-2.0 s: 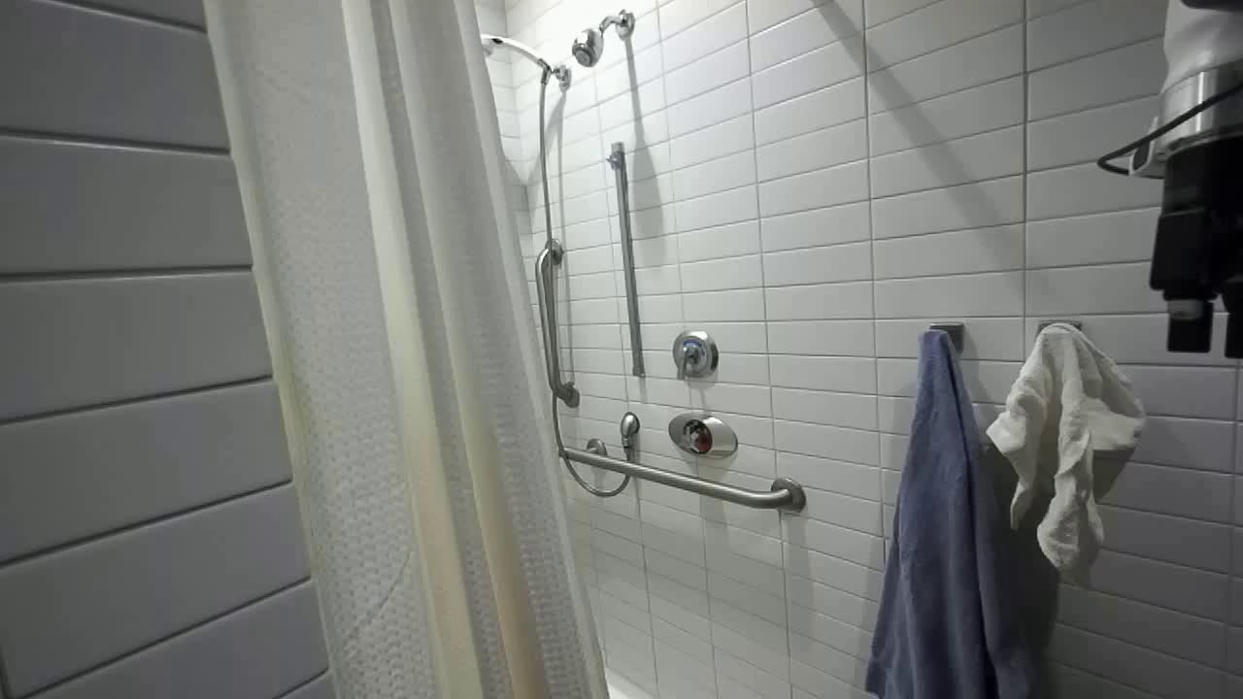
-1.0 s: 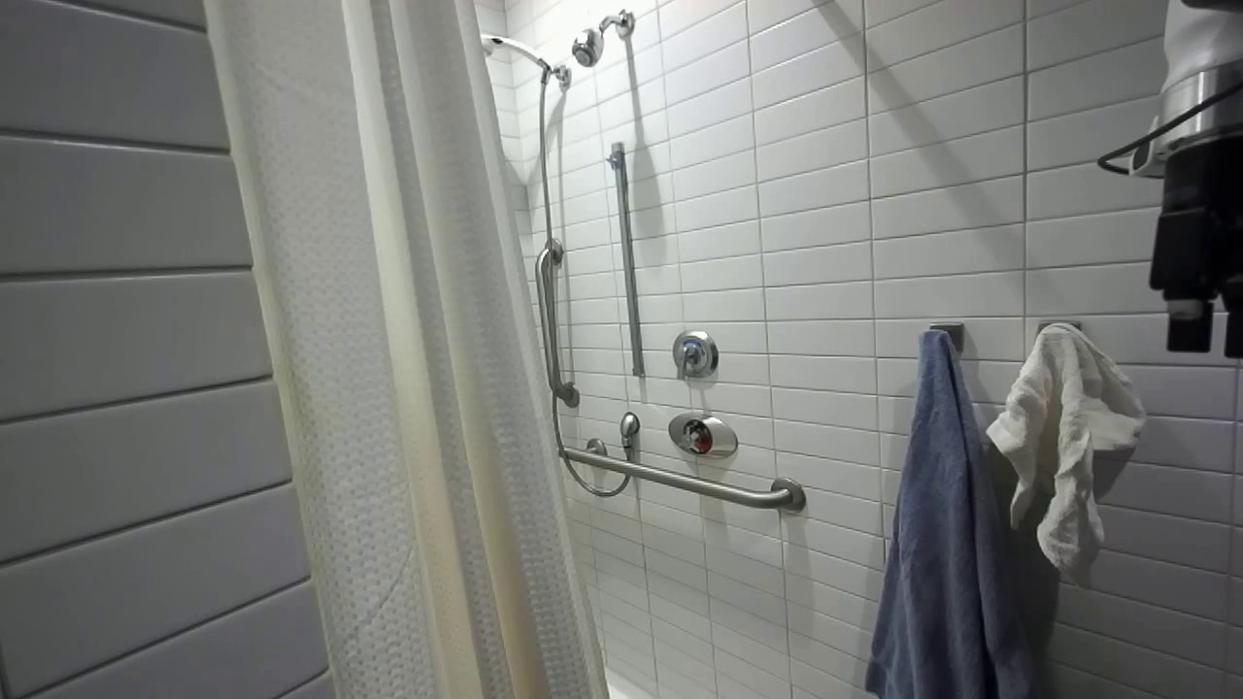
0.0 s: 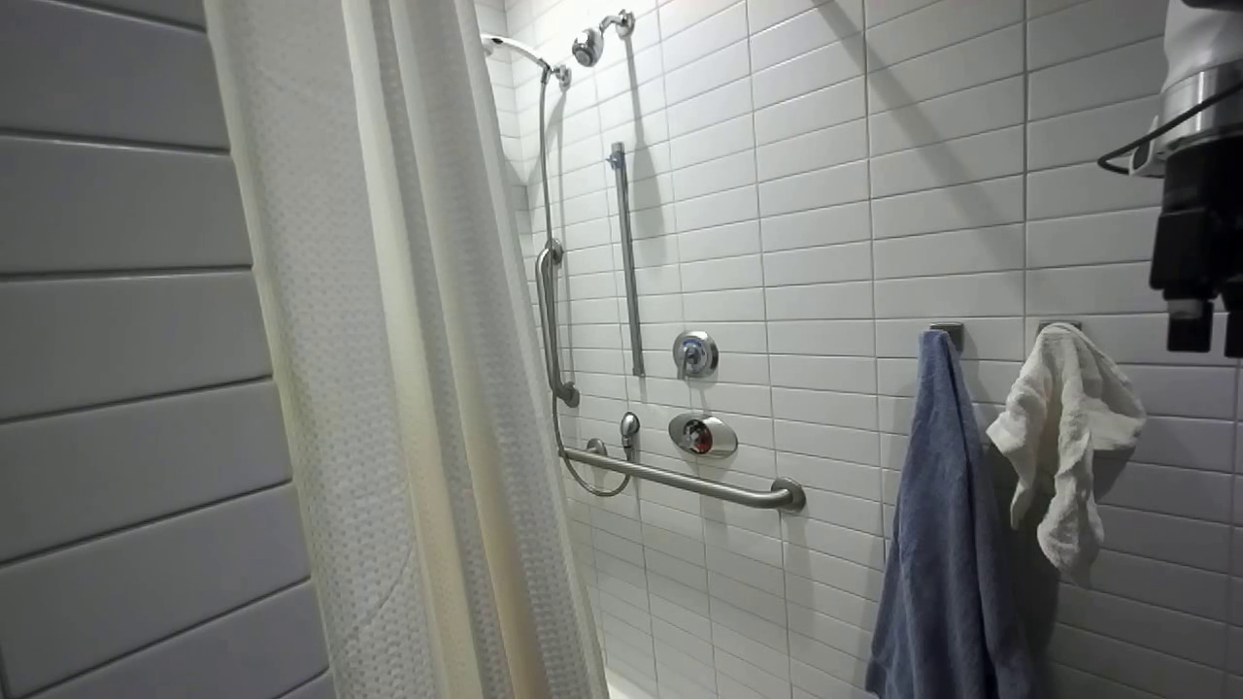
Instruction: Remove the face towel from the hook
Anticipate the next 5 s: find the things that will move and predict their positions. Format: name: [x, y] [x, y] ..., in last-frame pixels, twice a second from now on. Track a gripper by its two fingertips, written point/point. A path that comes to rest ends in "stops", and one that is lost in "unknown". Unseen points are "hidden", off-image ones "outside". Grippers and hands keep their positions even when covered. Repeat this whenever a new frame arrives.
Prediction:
gripper: [1241, 363]/[1190, 359] [1241, 363]/[1190, 359] [1241, 364]/[1190, 359] [1211, 395]/[1150, 396] [1189, 452]/[1105, 450] [1137, 441]/[1049, 421] [1126, 395]/[1040, 369] [1114, 376]/[1031, 345] [1124, 404]/[1041, 370] [1133, 430]/[1050, 394] [1177, 442]/[1093, 403]

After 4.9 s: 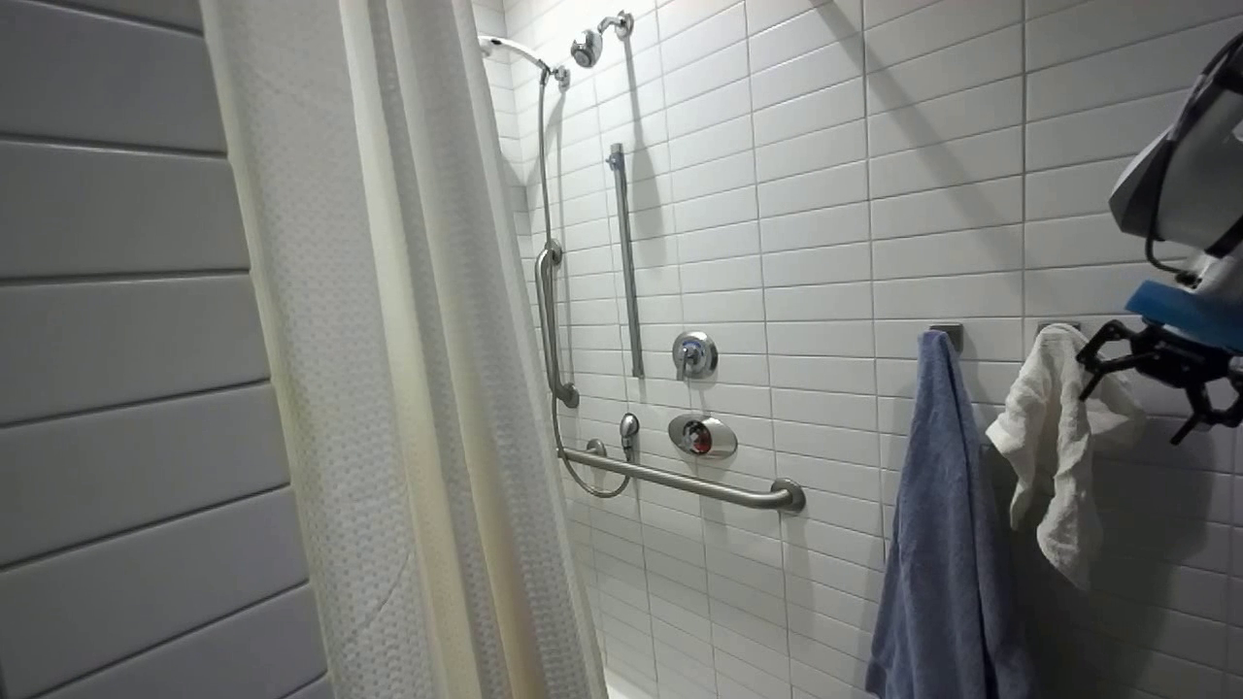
gripper: [1170, 442]/[1086, 404] [1195, 438]/[1111, 404] [1178, 445]/[1091, 419] [1157, 435]/[1069, 418] [1168, 442]/[1074, 427] [1176, 456]/[1080, 436] [1141, 419]/[1055, 403] [1123, 411]/[1041, 399] [1116, 435]/[1036, 425] [1107, 427]/[1031, 418] [1076, 428]/[1045, 424]

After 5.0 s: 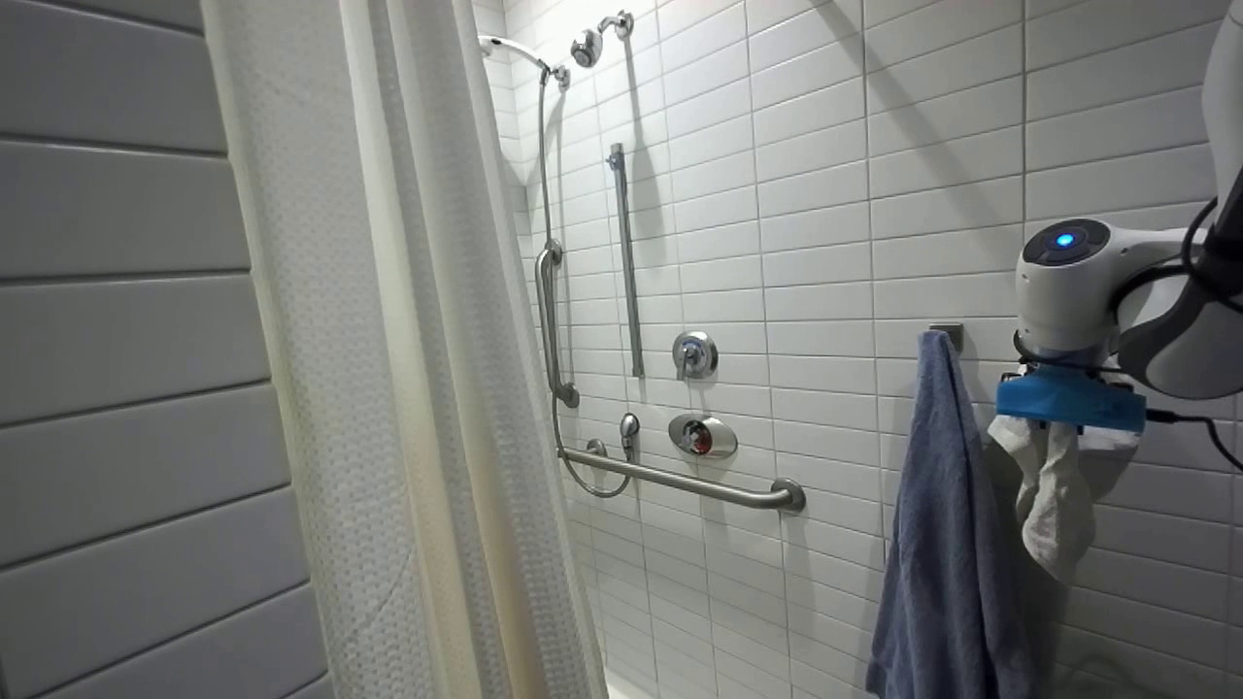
white face towel: [1060, 439] [1070, 449] [1080, 460] [1092, 467] [1131, 420] [1153, 330] [1141, 210] [1106, 148] [1071, 140] [1059, 154] [1067, 176]
gripper: [1076, 428]/[1045, 424] [1059, 429]/[1056, 428] [1076, 437]/[1072, 437] [1109, 417]/[1105, 417] [1138, 357]/[1134, 358] [1154, 251]/[1150, 251] [1158, 91]/[1154, 91] [1095, 40]/[1091, 40] [1065, 32]/[1061, 32] [1058, 67]/[1054, 67] [1066, 91]/[1062, 91]

